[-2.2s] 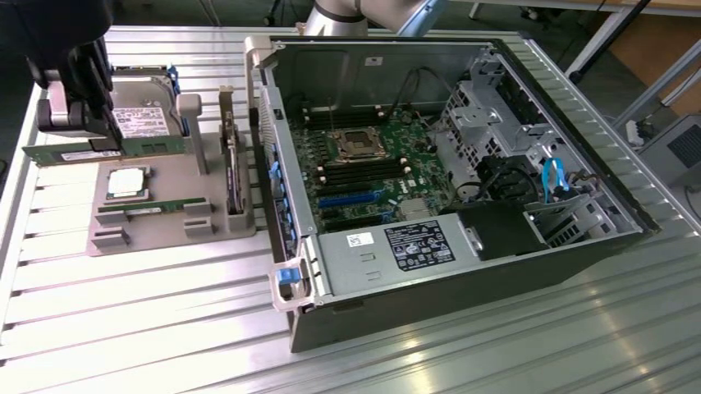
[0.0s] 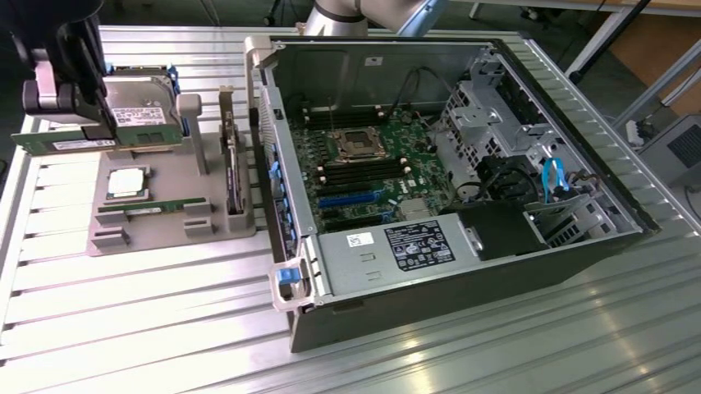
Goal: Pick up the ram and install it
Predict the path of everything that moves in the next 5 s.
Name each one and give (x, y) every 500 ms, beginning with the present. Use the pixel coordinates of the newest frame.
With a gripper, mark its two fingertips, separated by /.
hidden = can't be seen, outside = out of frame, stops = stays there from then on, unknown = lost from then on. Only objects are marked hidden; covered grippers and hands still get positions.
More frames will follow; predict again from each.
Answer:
green RAM stick: (100, 140) (97, 137) (95, 133) (93, 130) (90, 126) (88, 119) (85, 112) (82, 106) (89, 103) (103, 102) (117, 102)
gripper: (103, 129)/(103, 131) (102, 126)/(101, 128) (100, 123)/(100, 125) (98, 118)/(98, 120) (96, 115)/(96, 116) (88, 99)/(88, 100) (86, 95)/(86, 96) (87, 89)/(86, 91) (95, 89)/(95, 90) (106, 88)/(106, 90) (122, 89)/(122, 91)

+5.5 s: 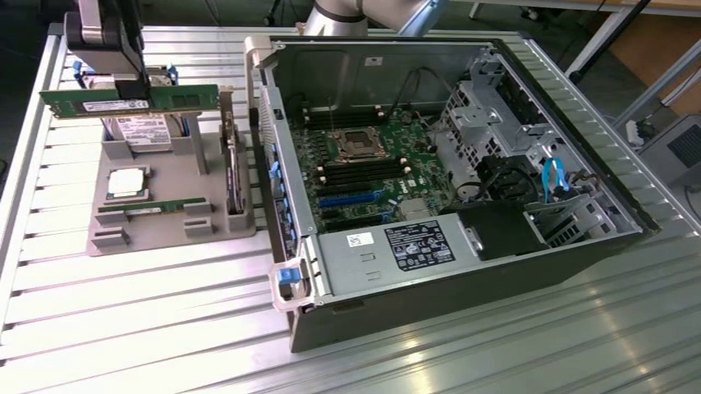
green RAM stick: (131, 102) (138, 102) (145, 102) (152, 102) (158, 102) (164, 102) (170, 102) (177, 102) (185, 102) (191, 102) (199, 102)
gripper: (138, 89)/(138, 91) (145, 89)/(145, 91) (152, 89)/(152, 91) (158, 89)/(158, 91) (164, 89)/(164, 91) (171, 89)/(171, 91) (177, 89)/(177, 91) (184, 89)/(184, 91) (190, 89)/(190, 91) (197, 90)/(197, 91) (203, 90)/(204, 91)

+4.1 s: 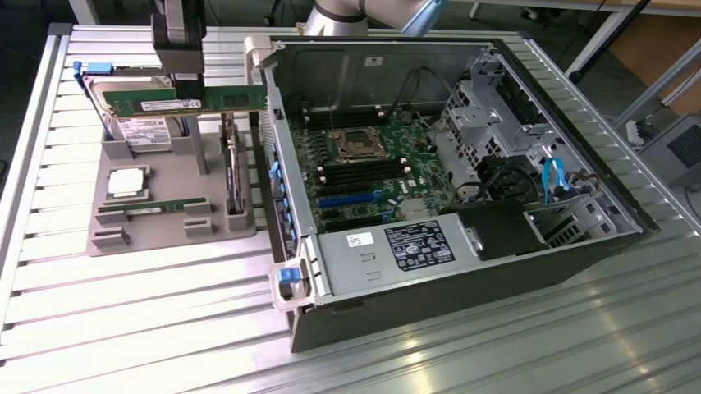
green RAM stick: (186, 102) (192, 102) (200, 102) (206, 102) (213, 102) (219, 102) (226, 102) (232, 102) (240, 102) (245, 102) (252, 102)
gripper: (192, 89)/(192, 91) (198, 90)/(198, 91) (205, 90)/(205, 91) (211, 90)/(211, 91) (218, 90)/(218, 91) (224, 90)/(224, 91) (230, 90)/(231, 92) (237, 90)/(237, 92) (244, 90)/(244, 92) (250, 90)/(250, 92) (257, 90)/(257, 92)

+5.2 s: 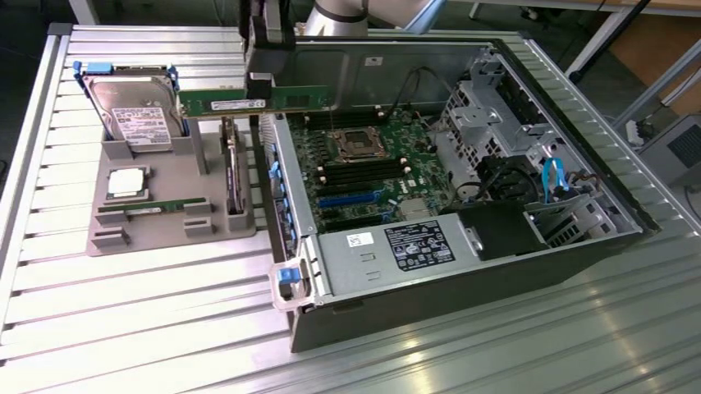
green RAM stick: (254, 102) (260, 102) (266, 102) (272, 102) (278, 102) (285, 102) (289, 102) (295, 102) (301, 102) (308, 102) (314, 102)
gripper: (259, 90)/(259, 92) (265, 90)/(266, 92) (271, 90)/(271, 92) (276, 90)/(277, 92) (282, 91)/(283, 92) (288, 91)/(289, 92) (294, 91)/(294, 92) (300, 91)/(301, 92) (307, 91)/(307, 92) (313, 91)/(313, 92) (319, 91)/(319, 92)

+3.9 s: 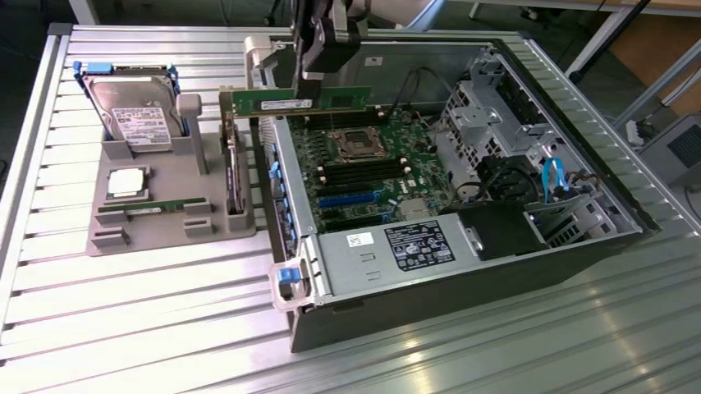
green RAM stick: (300, 102) (306, 102) (313, 102) (319, 102) (325, 102) (331, 102) (338, 102) (345, 102) (351, 102) (356, 102) (362, 102)
gripper: (305, 91)/(306, 92) (311, 91)/(312, 92) (318, 91)/(318, 92) (323, 91)/(324, 92) (330, 91)/(330, 92) (335, 91)/(336, 92) (342, 91)/(342, 92) (348, 91)/(348, 92) (354, 91)/(354, 92) (360, 91)/(360, 92) (366, 91)/(366, 93)

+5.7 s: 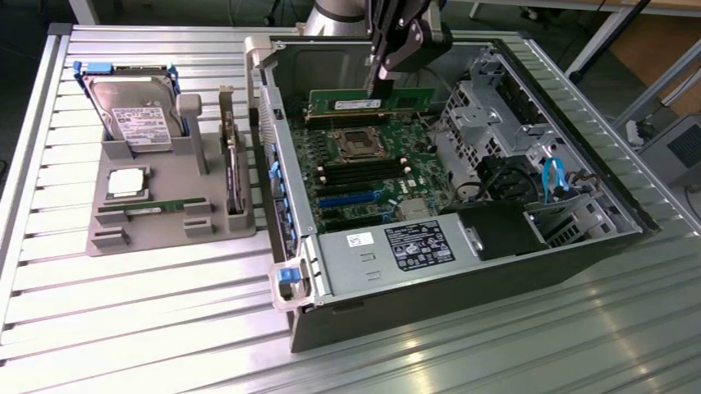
green RAM stick: (370, 102) (377, 102) (384, 102) (390, 102) (396, 101) (400, 99) (405, 98) (409, 96) (415, 95) (422, 94) (425, 90)
gripper: (374, 92)/(375, 93) (380, 92)/(381, 93) (386, 92)/(387, 93) (394, 91)/(395, 93) (401, 91)/(402, 92) (404, 88)/(404, 90) (406, 86)/(406, 87) (411, 86)/(412, 87) (418, 85)/(419, 87) (428, 85)/(429, 86) (429, 79)/(430, 81)

